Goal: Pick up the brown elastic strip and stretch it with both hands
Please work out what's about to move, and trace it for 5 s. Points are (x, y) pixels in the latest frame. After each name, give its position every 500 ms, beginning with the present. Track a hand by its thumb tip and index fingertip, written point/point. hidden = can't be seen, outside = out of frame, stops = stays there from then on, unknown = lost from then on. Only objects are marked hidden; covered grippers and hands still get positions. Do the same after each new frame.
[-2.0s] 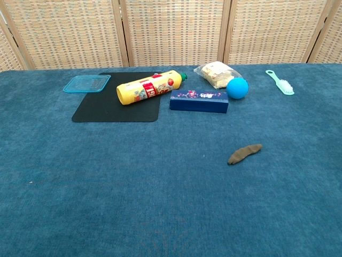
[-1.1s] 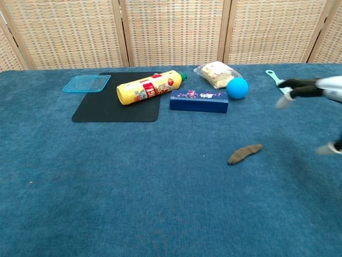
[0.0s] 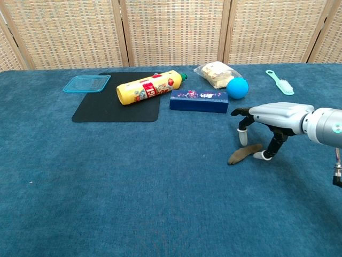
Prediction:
brown elastic strip: (245, 153) (244, 151) (245, 151) (246, 152) (237, 138) (216, 126) (171, 111) (152, 108) (159, 108) (162, 108) (164, 107)
left robot hand: outside outside outside outside outside (0, 102)/(23, 54) (71, 100)/(105, 51) (107, 109)/(136, 76) (125, 113)/(147, 89) (138, 113)/(154, 98) (148, 113)/(160, 103)
right robot hand: (254, 155)/(244, 145) (250, 151)/(242, 143) (250, 152)/(245, 146) (251, 152)/(246, 147) (242, 138)/(237, 132) (223, 128)/(221, 123) (179, 114)/(178, 109) (158, 111)/(159, 106) (165, 111)/(166, 106) (168, 110)/(169, 106) (170, 109)/(171, 105)

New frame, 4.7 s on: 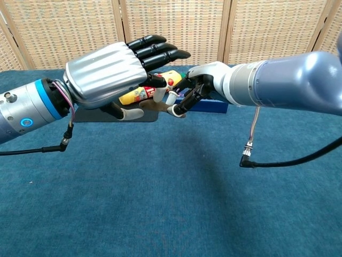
brown elastic strip: (162, 107) (166, 107) (168, 106) (168, 106) (169, 108) (170, 109) (172, 109) (174, 108) (167, 101) (147, 92) (119, 85)
left robot hand: (143, 113)/(157, 101) (152, 113)/(162, 104) (152, 111)/(163, 103) (153, 108)/(164, 102) (156, 110)/(166, 103) (159, 112)/(168, 105) (163, 111)/(167, 107) (163, 110)/(167, 107) (142, 103)/(146, 100) (92, 96)/(95, 93) (17, 88)/(20, 85)
right robot hand: (168, 110)/(169, 105) (172, 109)/(173, 105) (175, 109)/(176, 104) (175, 110)/(176, 105) (175, 111)/(176, 106) (176, 111)/(177, 107) (178, 111)/(179, 107) (181, 110)/(182, 106) (188, 103)/(189, 99) (201, 92)/(202, 89) (215, 86)/(216, 83)

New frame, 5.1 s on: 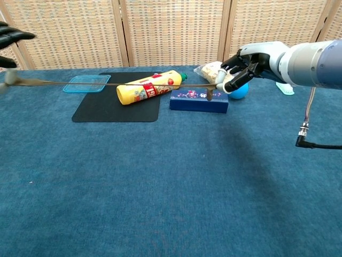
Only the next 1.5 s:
brown elastic strip: (115, 84) (112, 76) (134, 69) (263, 82)
right robot hand: (217, 86)/(218, 83) (235, 82)/(236, 80) (274, 76)/(275, 74) outside

